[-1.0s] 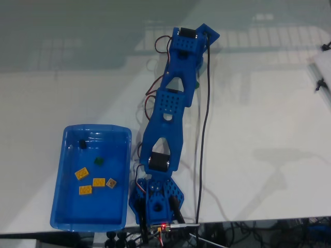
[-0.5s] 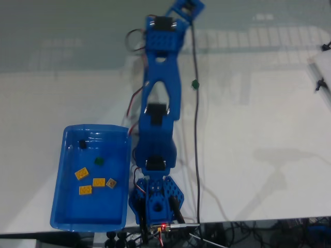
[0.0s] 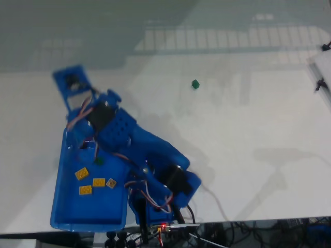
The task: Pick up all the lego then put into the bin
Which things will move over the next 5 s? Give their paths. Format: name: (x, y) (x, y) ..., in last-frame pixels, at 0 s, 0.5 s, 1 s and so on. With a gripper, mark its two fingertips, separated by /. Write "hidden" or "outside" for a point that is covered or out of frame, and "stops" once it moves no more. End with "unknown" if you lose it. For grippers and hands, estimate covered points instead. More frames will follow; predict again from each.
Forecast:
gripper: (88, 123)/(83, 124) (95, 150)/(80, 161) (149, 75)/(132, 61) (187, 84)/(177, 68) (198, 88)/(190, 74) (202, 89)/(194, 77) (201, 91)/(194, 79) (201, 90)/(195, 80) (201, 89)/(197, 83) (200, 89)/(198, 86) (187, 71)/(185, 68)

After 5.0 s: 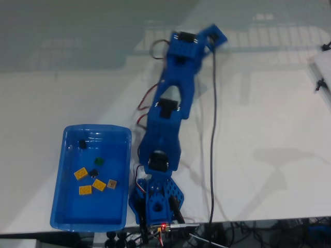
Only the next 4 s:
gripper: (187, 71)/(185, 68) (94, 111)/(90, 111) (91, 167)/(84, 170) (98, 128)/(80, 132) (151, 113)/(151, 113) (160, 127)/(160, 127) (161, 133)/(161, 133) (161, 138)/(161, 138) (162, 139)/(162, 139)

